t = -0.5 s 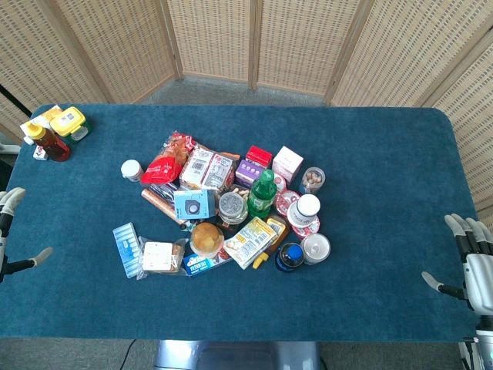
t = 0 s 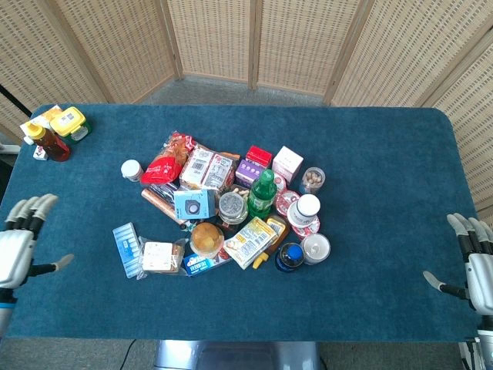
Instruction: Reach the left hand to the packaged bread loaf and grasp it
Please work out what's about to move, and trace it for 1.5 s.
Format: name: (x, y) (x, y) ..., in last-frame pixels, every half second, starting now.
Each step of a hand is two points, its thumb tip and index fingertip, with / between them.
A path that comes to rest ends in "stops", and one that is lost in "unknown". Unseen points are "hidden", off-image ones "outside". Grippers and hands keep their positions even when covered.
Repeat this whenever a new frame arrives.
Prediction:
left hand: (72, 256)/(56, 197) (129, 270)/(137, 214) (155, 276)/(169, 224) (158, 273)/(167, 236)
right hand: (424, 272)/(448, 217) (428, 272)/(454, 215) (431, 271)/(460, 214) (434, 271)/(463, 213)

